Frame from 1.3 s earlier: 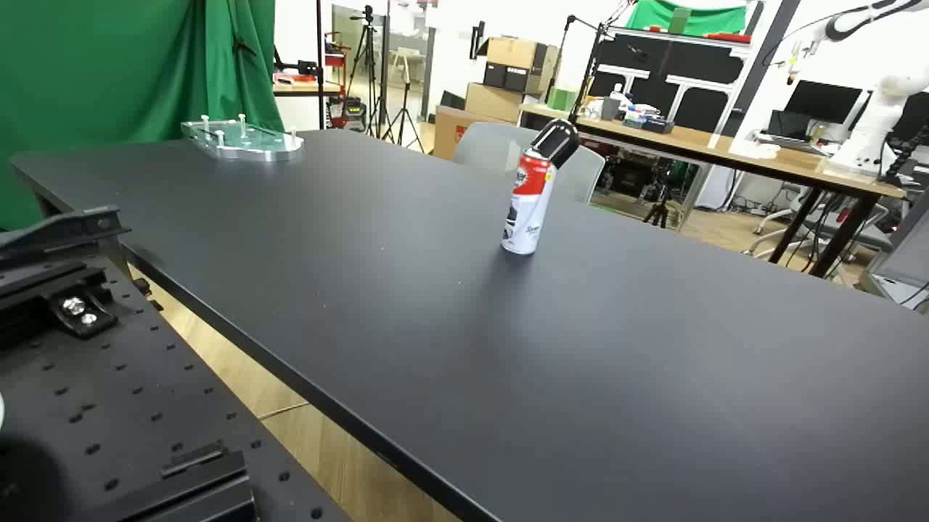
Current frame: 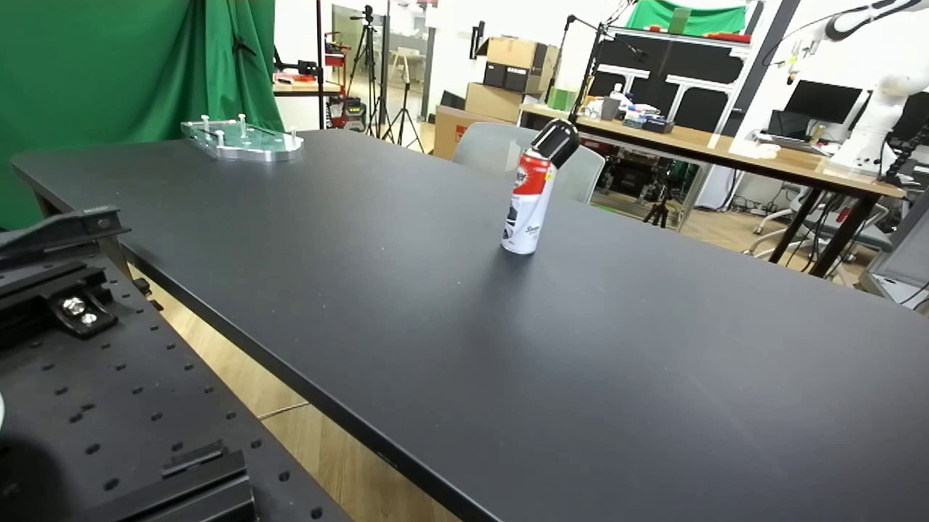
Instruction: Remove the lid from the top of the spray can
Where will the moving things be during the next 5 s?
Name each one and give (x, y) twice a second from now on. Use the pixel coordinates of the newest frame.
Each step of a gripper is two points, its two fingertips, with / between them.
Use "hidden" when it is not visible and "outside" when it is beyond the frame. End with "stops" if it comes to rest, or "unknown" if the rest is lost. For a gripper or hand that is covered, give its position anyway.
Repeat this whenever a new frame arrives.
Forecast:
black spray can lid: (555, 142) (555, 142) (555, 142) (555, 142) (555, 142) (555, 142) (554, 141) (552, 139) (556, 122) (551, 99) (510, 104)
black robot gripper: outside outside outside (531, 39)/(614, 50) (532, 71)/(610, 80) (532, 102)/(606, 110) (533, 121)/(598, 130) (534, 123)/(584, 135) (538, 108)/(581, 121) (531, 90)/(575, 97) (489, 100)/(534, 101)

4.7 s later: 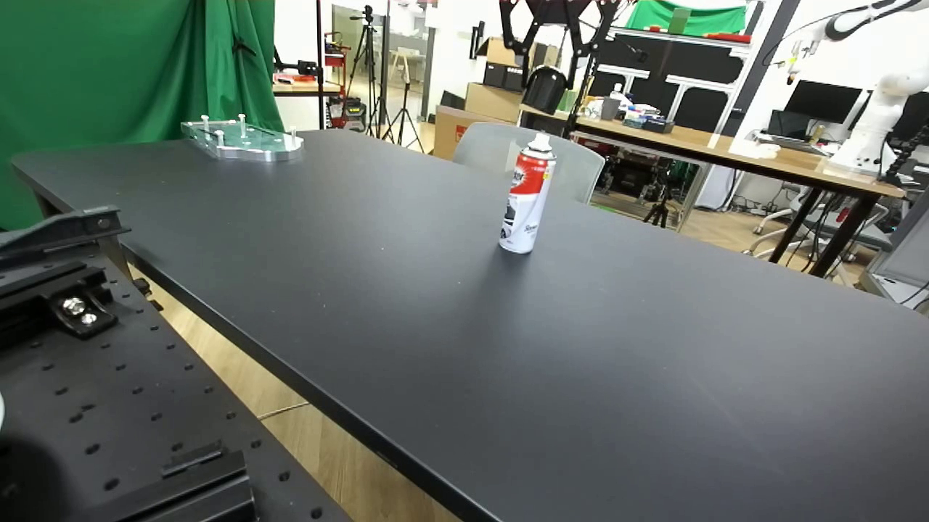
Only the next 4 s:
black spray can lid: (544, 90) (479, 116) (455, 144) (469, 162) (469, 186) (463, 213) (460, 216) stops
black robot gripper: (524, 84)/(569, 87) (459, 114)/(504, 114) (433, 143)/(479, 140) (448, 163)/(493, 158) (448, 187)/(491, 182) (443, 211)/(484, 209) (437, 202)/(483, 200) (430, 190)/(483, 189) (424, 178)/(483, 178)

